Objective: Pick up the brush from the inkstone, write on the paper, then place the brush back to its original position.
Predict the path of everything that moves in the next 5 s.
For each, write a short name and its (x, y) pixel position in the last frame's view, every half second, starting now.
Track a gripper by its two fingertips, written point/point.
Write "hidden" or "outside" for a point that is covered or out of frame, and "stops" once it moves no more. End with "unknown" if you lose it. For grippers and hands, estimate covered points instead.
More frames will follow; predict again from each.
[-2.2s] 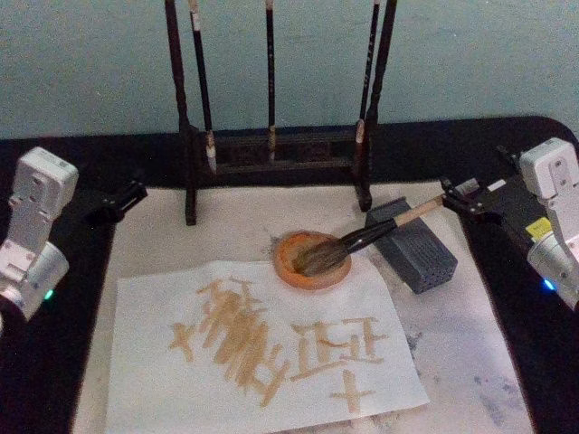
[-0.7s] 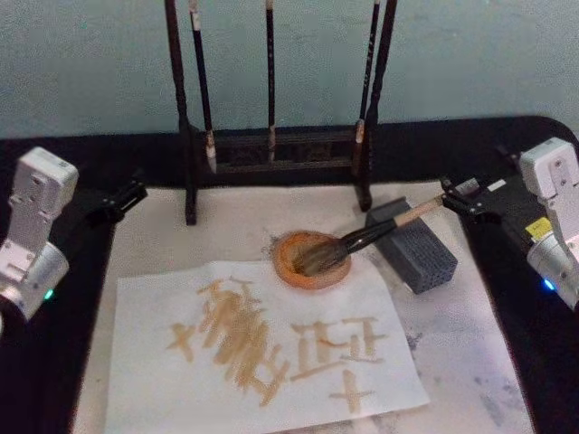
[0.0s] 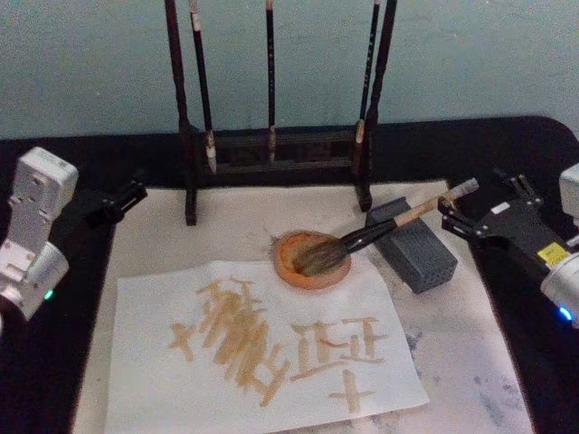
robot's right gripper: (444, 206)/(495, 179) (451, 224)/(497, 204) (465, 214)/(493, 216) (473, 200)/(490, 215) (466, 191)/(475, 212) (456, 187)/(464, 209) (444, 184)/(452, 207) (435, 187)/(443, 210) (434, 187)/(441, 209) (434, 190)/(440, 205) (438, 196)/(440, 201)

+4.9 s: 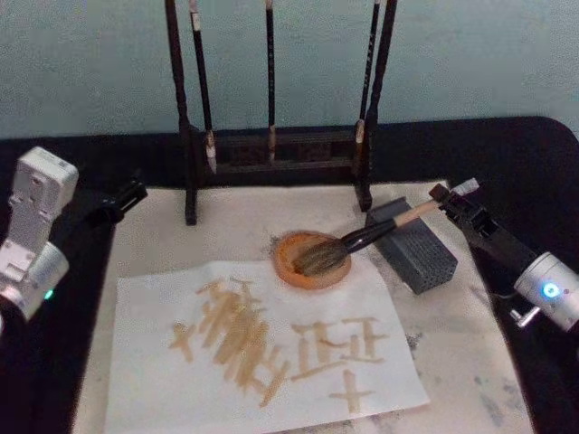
large calligraphy brush: (380, 229) (383, 227) (386, 224) (372, 232) (346, 246) (321, 260) (297, 277) (298, 284) (333, 278) (382, 259) (354, 251)
robot's right gripper: (437, 195)/(439, 202) (438, 197)/(440, 201) (440, 196)/(441, 201) (454, 181)/(454, 185) (426, 171)/(428, 172) (366, 206)/(370, 203) (322, 226)/(328, 221) (327, 234)/(332, 229) (367, 228)/(372, 224) (434, 210)/(439, 207) (394, 200)/(398, 196)

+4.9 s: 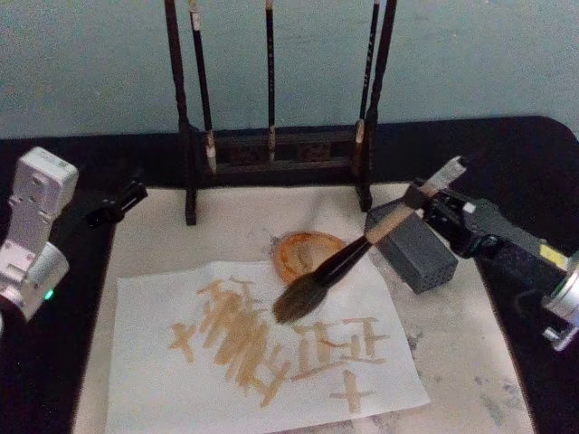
large calligraphy brush: (364, 244) (313, 278) (337, 282) (380, 263) (377, 236) (310, 276) (322, 291) (361, 279) (389, 265) (366, 254) (325, 283)
robot's right gripper: (410, 195)/(414, 191) (355, 227)/(359, 223) (380, 232)/(383, 229) (437, 216)/(441, 214) (431, 188)/(435, 185) (352, 225)/(356, 221) (364, 242)/(369, 239) (414, 233)/(418, 231) (441, 220)/(445, 218) (419, 200)/(422, 197) (367, 235)/(371, 232)

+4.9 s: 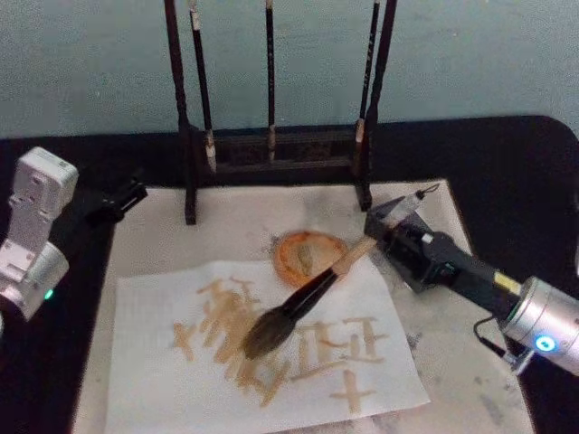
large calligraphy brush: (327, 278) (328, 293) (362, 282) (404, 258) (420, 211) (405, 207) (391, 204) (380, 203) (378, 212) (376, 217) (380, 220)
robot's right gripper: (373, 228)/(377, 225) (372, 243)/(375, 241) (409, 236)/(412, 234) (465, 214)/(468, 213) (483, 157)/(484, 157) (454, 145)/(455, 146) (440, 150)/(441, 153) (436, 166)/(438, 169) (434, 176)/(436, 179) (432, 183)/(434, 186) (436, 188)/(438, 191)

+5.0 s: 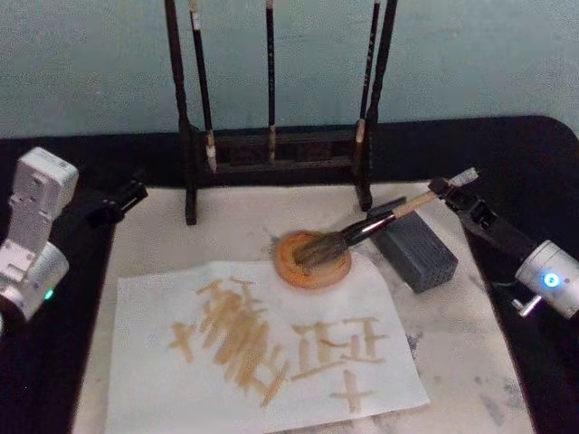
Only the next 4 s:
robot's right gripper: (436, 188)/(438, 191) (435, 194)/(437, 197) (433, 192)/(437, 199) (433, 182)/(446, 196) (432, 186)/(456, 198) (445, 194)/(481, 197) (455, 198)/(504, 183) (427, 221)/(483, 187) (414, 236)/(468, 197)

